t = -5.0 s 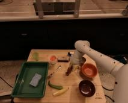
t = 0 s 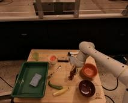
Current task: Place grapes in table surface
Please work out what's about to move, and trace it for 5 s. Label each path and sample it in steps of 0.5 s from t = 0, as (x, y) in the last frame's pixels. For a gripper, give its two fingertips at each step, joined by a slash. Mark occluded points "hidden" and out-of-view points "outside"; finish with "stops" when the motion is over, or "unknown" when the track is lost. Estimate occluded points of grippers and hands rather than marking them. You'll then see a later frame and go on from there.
bunch of red grapes: (73, 73) (73, 73) (72, 74) (72, 74) (72, 74) (71, 74) (70, 75) (68, 76) (68, 77) (68, 77) (69, 77)
robot's right gripper: (73, 74)/(73, 74) (73, 74)/(73, 74) (73, 74)/(72, 74) (73, 74)/(72, 74) (73, 74)/(72, 74) (72, 75)/(71, 74) (70, 76)/(69, 75) (69, 76)/(69, 76) (70, 78)/(67, 75) (74, 80)/(64, 73) (74, 81)/(63, 73)

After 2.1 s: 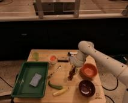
bunch of red grapes: (72, 74) (71, 74) (69, 75) (68, 76) (68, 77) (68, 77) (69, 77) stops
robot's right gripper: (73, 74)/(72, 74) (71, 75)/(70, 74) (70, 76)/(69, 75) (69, 77)/(68, 76) (71, 79)/(66, 75) (74, 81)/(63, 73) stops

